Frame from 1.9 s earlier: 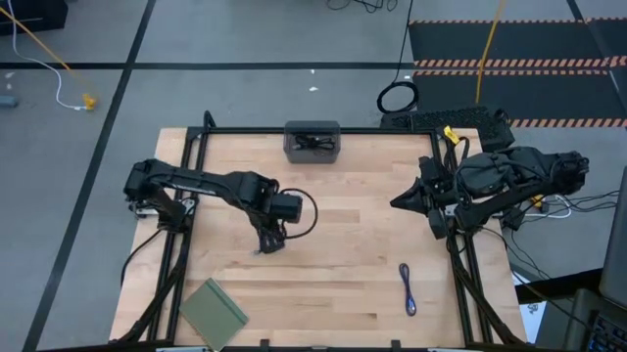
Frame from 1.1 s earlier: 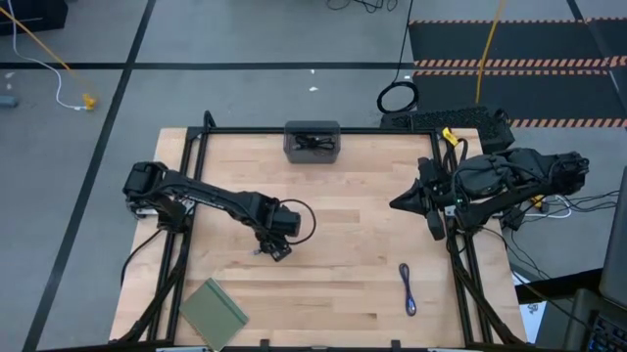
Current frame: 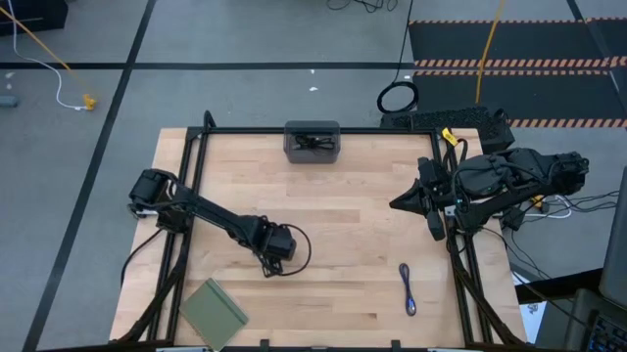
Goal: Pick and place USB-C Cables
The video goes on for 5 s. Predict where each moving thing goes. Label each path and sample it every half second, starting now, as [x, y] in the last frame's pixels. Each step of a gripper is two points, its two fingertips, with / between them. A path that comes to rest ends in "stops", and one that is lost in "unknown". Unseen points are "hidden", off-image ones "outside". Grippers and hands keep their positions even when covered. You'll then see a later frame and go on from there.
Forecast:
coiled black USB cable: hidden hidden hidden hidden hidden [283, 171] [252, 147] [237, 122] [265, 111] [305, 105] [307, 120]
robot's left gripper: [269, 244]/[273, 257] [271, 250]/[271, 253] [278, 244]/[278, 247] [294, 226]/[294, 230] [302, 196]/[302, 200] [287, 192]/[287, 197] [252, 165]/[252, 169] [235, 141]/[236, 145] [269, 126]/[271, 131] [304, 120]/[305, 124] [311, 135]/[312, 138]
robot's right gripper: [390, 202]/[390, 202] [389, 197]/[389, 197] [387, 187]/[387, 187] [387, 186]/[387, 186] [387, 187]/[387, 187] [387, 187]/[387, 187] [386, 184]/[386, 184] [385, 181]/[385, 181] [386, 175]/[386, 175] [387, 175]/[387, 175] [392, 162]/[392, 162]

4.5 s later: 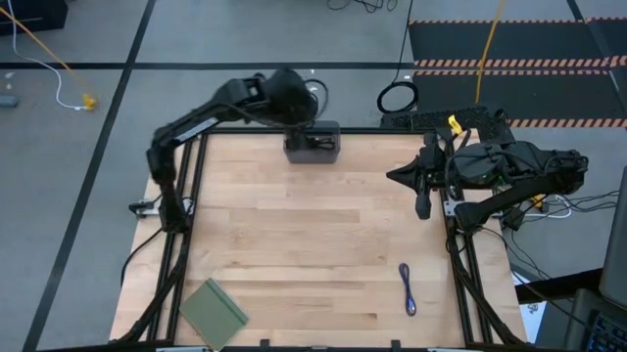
coiled black USB cable: [308, 105] [307, 121] [306, 137] [305, 141] stops
robot's left gripper: [305, 120]/[306, 124] [311, 135]/[312, 139] [307, 141]/[308, 144] [303, 142]/[307, 150] [297, 125]/[303, 134] [286, 122]/[289, 131] [256, 148]/[256, 154] [246, 166]/[246, 166] [244, 173]/[244, 173] [231, 170]/[231, 171] [228, 168]/[228, 168]
robot's right gripper: [388, 175]/[388, 175] [392, 161]/[392, 161] [393, 161]/[393, 161] [394, 151]/[394, 151] [394, 147]/[394, 147] [388, 168]/[388, 168] [386, 164]/[386, 164] [385, 166]/[385, 166] [385, 174]/[385, 174] [387, 205]/[387, 205] [392, 233]/[392, 233]

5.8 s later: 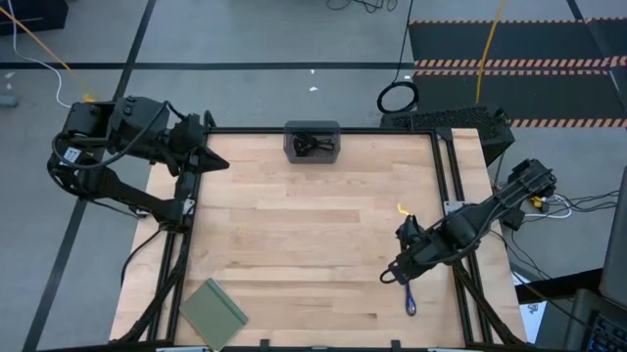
bundled blue USB cable: [408, 289] [408, 289] [408, 289] [408, 290] [408, 290] [406, 294] [407, 292] [407, 293] [407, 292] [397, 279] [378, 243]
robot's left gripper: [229, 166]/[229, 167] [229, 161]/[229, 163] [229, 161]/[229, 162] [229, 159]/[229, 161] [229, 158]/[229, 160] [228, 158]/[229, 160] [228, 158]/[228, 160] [228, 155]/[228, 157] [227, 151]/[228, 153] stops
robot's right gripper: [410, 264]/[410, 264] [410, 280]/[410, 280] [406, 282]/[413, 280] [403, 279]/[410, 277] [400, 281]/[407, 279] [398, 285]/[405, 283] [399, 285]/[406, 282] [398, 286]/[405, 283] [401, 282]/[404, 281] [392, 272]/[393, 272] [370, 237]/[371, 237]

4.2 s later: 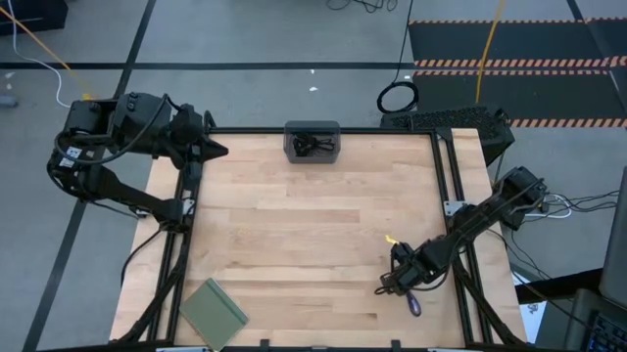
bundled blue USB cable: [408, 291] [390, 271] [369, 225] [370, 202] [371, 179] [368, 160] [347, 151] [326, 143] [316, 141] stops
robot's left gripper: [228, 151]/[228, 153] [227, 150]/[228, 152] [227, 146]/[228, 148] [231, 144]/[232, 146] [235, 145]/[236, 147] [240, 142]/[240, 144] [241, 140]/[242, 142] [242, 135]/[242, 137] [248, 137]/[248, 138] [252, 138]/[253, 140] [256, 139]/[257, 141]
robot's right gripper: [401, 280]/[401, 280] [384, 262]/[385, 262] [367, 216]/[367, 216] [364, 171]/[365, 172] [367, 151]/[367, 151] [369, 151]/[369, 150] [349, 119]/[350, 118] [321, 112]/[322, 111] [312, 126]/[312, 126] [311, 130]/[311, 129] [316, 142]/[317, 141]

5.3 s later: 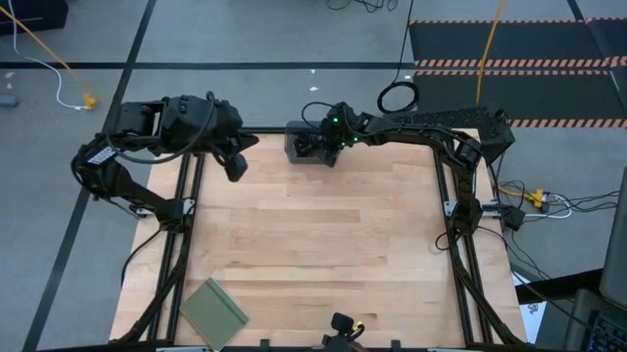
robot's left gripper: [257, 139]/[257, 141] [257, 139]/[258, 141] [254, 140]/[255, 142] [245, 134]/[246, 136] [256, 159]/[256, 159] [254, 179]/[254, 179] [272, 191]/[272, 191] [278, 193]/[278, 194] [268, 184]/[268, 184] stops
robot's right gripper: [319, 145]/[319, 144] [314, 146]/[317, 140] [325, 141]/[329, 134] [345, 140]/[346, 138] [359, 157]/[359, 157] [376, 182]/[376, 182] [382, 188]/[382, 188] [383, 192]/[383, 192] [384, 197]/[384, 197] [388, 203]/[388, 203] [392, 212]/[392, 212]

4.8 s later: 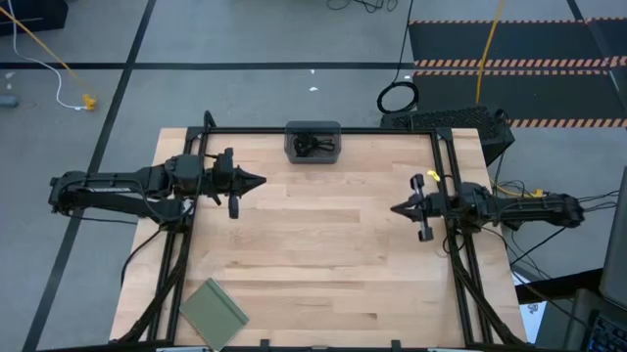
robot's left gripper: [267, 180]/[267, 181] [267, 181]/[267, 181] [265, 179]/[265, 179] [264, 172]/[264, 172] [264, 173]/[264, 173] [258, 188]/[258, 188] [254, 199]/[254, 199] [250, 206]/[250, 206] [245, 210]/[245, 210] [245, 216]/[245, 216] [245, 214]/[245, 216]

